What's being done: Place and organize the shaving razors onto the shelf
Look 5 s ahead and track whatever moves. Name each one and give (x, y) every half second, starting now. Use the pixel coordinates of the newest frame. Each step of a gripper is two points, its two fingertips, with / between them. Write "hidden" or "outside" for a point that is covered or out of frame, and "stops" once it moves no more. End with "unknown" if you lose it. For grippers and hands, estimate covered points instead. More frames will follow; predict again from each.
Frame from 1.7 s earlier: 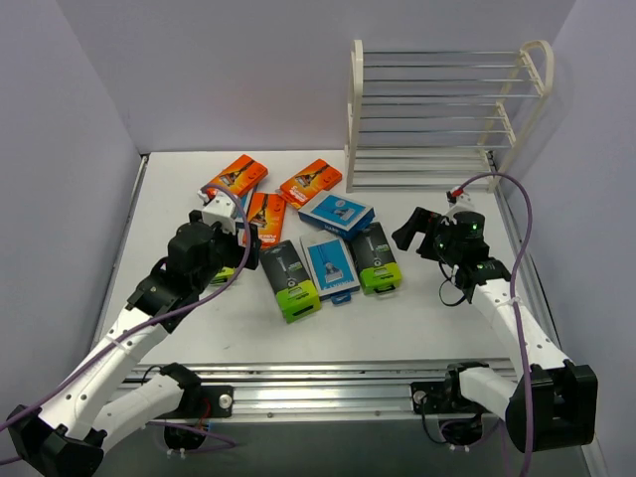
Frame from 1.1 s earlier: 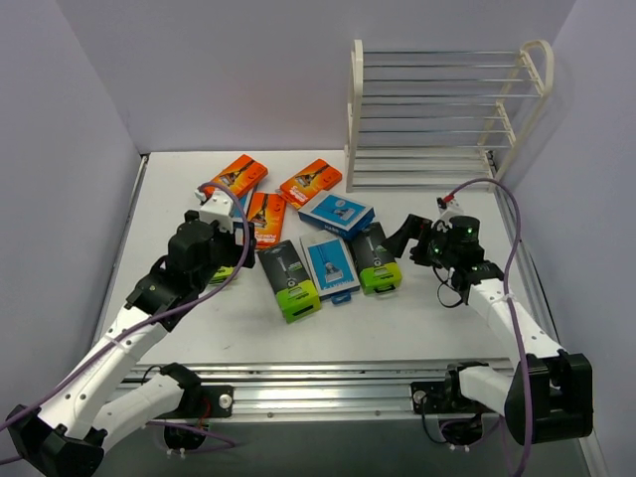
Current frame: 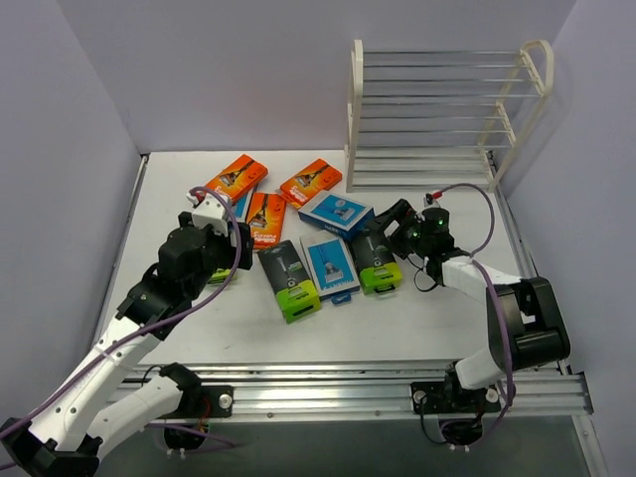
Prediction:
blue Harry's razor box: (336, 214) (336, 214) (336, 214) (332, 212) (330, 210) (329, 209) (347, 175) (365, 145) (384, 113) (423, 99) (462, 87)
robot's left gripper: (217, 230)/(253, 238) (217, 230)/(253, 239) (217, 230)/(253, 239) (218, 231)/(254, 239) (219, 231)/(255, 239) (216, 230)/(253, 238) (216, 231)/(253, 239) (220, 232)/(256, 240) (223, 233)/(259, 242) (229, 235)/(264, 245) (232, 236)/(267, 247)
robot's right gripper: (364, 223)/(381, 240) (357, 219)/(372, 236) (346, 213)/(360, 229) (347, 214)/(356, 226) (349, 218)/(353, 225) (352, 213)/(356, 220) (369, 189)/(373, 197) (394, 144)/(397, 153) (424, 112)/(424, 122) (463, 94)/(460, 105) (506, 84)/(503, 96)

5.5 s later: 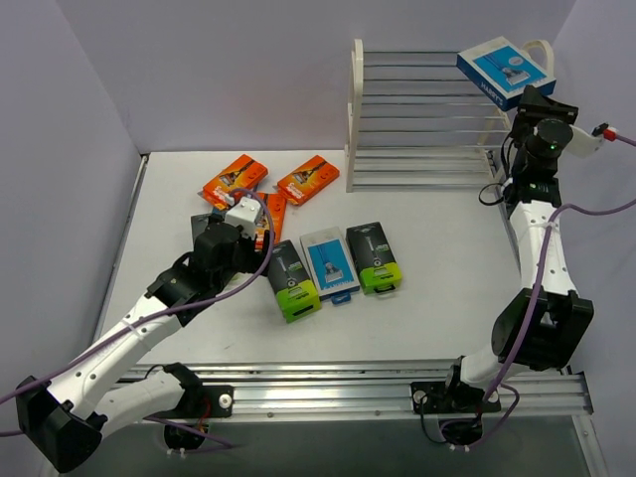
robot's right gripper: (528, 88)/(525, 101) (528, 97)/(525, 110) (519, 98)/(517, 110) (505, 93)/(502, 112) (505, 80)/(502, 112) (514, 78)/(513, 113) (518, 78)/(518, 112) (510, 83)/(510, 109) (505, 85)/(505, 104) (506, 84)/(506, 94) (507, 89)/(507, 92)

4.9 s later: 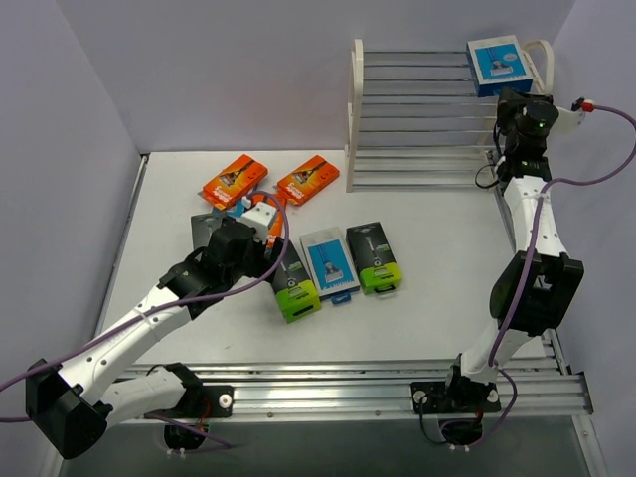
blue Harry's razor box: (499, 66) (511, 68) (517, 69) stops
robot's left gripper: (244, 245)/(276, 259) (245, 247)/(276, 261) (245, 247)/(277, 262) (245, 247)/(276, 262) (244, 248)/(276, 262) (241, 246)/(273, 260) (228, 240)/(262, 252) (215, 239)/(249, 248) (214, 242)/(248, 252) (221, 242)/(254, 252) (224, 236)/(259, 245)
robot's right gripper: (506, 88)/(506, 92) (517, 88)/(516, 92) (526, 93)/(525, 96) (532, 85)/(529, 104) (531, 81)/(528, 112) (525, 92)/(525, 125) (461, 153)/(475, 176) (366, 231)/(383, 237) (373, 277)/(390, 281) (374, 296)/(383, 301) (347, 305)/(357, 311)

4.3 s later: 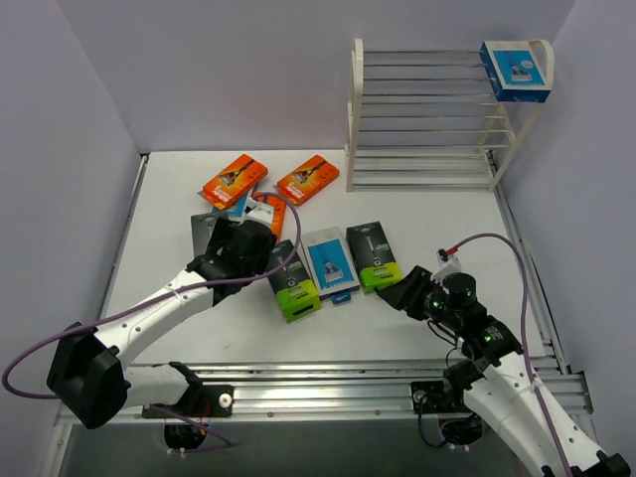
robot's left gripper: (219, 243)/(252, 254) (224, 237)/(259, 246) (225, 236)/(261, 244) (228, 236)/(264, 245) (225, 235)/(261, 244) (226, 236)/(262, 245) (227, 236)/(263, 246) stops
robot's right gripper: (379, 293)/(390, 299) (351, 303)/(361, 308) (339, 305)/(349, 312) (331, 298)/(340, 308) (341, 301)/(348, 310) (338, 301)/(343, 310) (340, 296)/(344, 305) (342, 291)/(345, 298) (341, 292)/(343, 297) (344, 293)/(345, 296) (347, 287)/(348, 289)

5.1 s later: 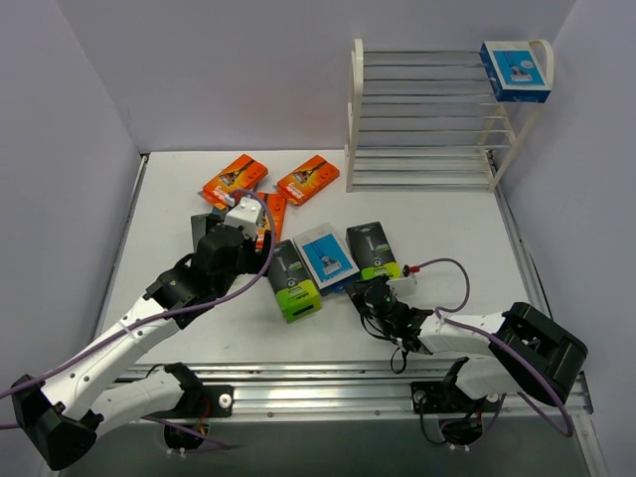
blue Harry's razor box: (326, 258) (328, 252) (329, 247) (331, 244) (329, 248) (331, 253) (334, 257) (337, 261) (340, 265) stops
robot's left gripper: (232, 238)/(267, 249) (233, 238)/(268, 249) (233, 239)/(268, 249) (257, 252)/(284, 245) (289, 279)/(297, 255) (305, 294)/(316, 269) (312, 281)/(321, 255) (324, 284)/(335, 259) (314, 272)/(320, 257) (314, 266)/(316, 260) (312, 273)/(321, 250)
robot's right gripper: (346, 284)/(347, 286) (345, 268)/(346, 270) (347, 254)/(349, 257) (343, 248)/(344, 250) (344, 256)/(345, 258) (346, 259)/(347, 261) (349, 266)/(351, 268) (351, 267)/(353, 270) (355, 277)/(356, 279) stops

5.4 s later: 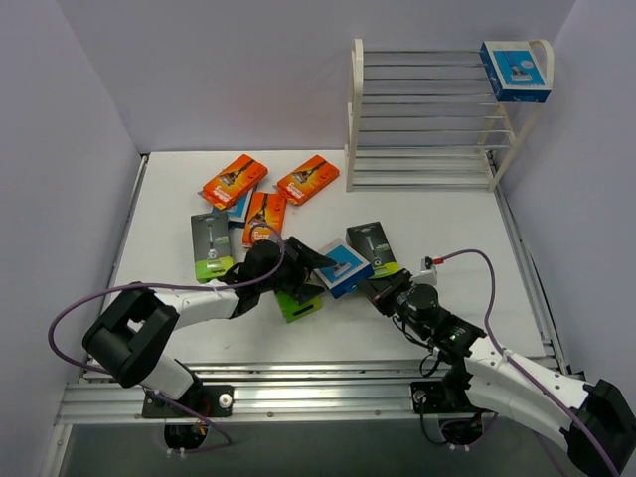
blue Harry's razor box: (342, 267) (343, 268) (342, 267) (332, 263) (316, 248) (318, 226) (329, 167) (358, 116) (383, 114) (380, 132) (384, 129)
robot's left gripper: (323, 288)/(334, 262) (329, 286)/(338, 260) (328, 277)/(331, 268) (318, 273)/(322, 264) (295, 252)/(300, 244) (297, 235)/(303, 229) (305, 172)/(313, 167) (338, 114)/(346, 107) (358, 115)/(366, 108) (357, 138)/(363, 130) (364, 134)/(369, 125)
robot's right gripper: (357, 282)/(358, 284) (355, 284)/(356, 286) (358, 288)/(359, 290) (354, 286)/(361, 296) (345, 281)/(355, 295) (339, 274)/(349, 287) (340, 298)/(357, 304) (333, 290)/(354, 292) (353, 231)/(364, 238) (371, 188)/(375, 196) (374, 173)/(379, 185)

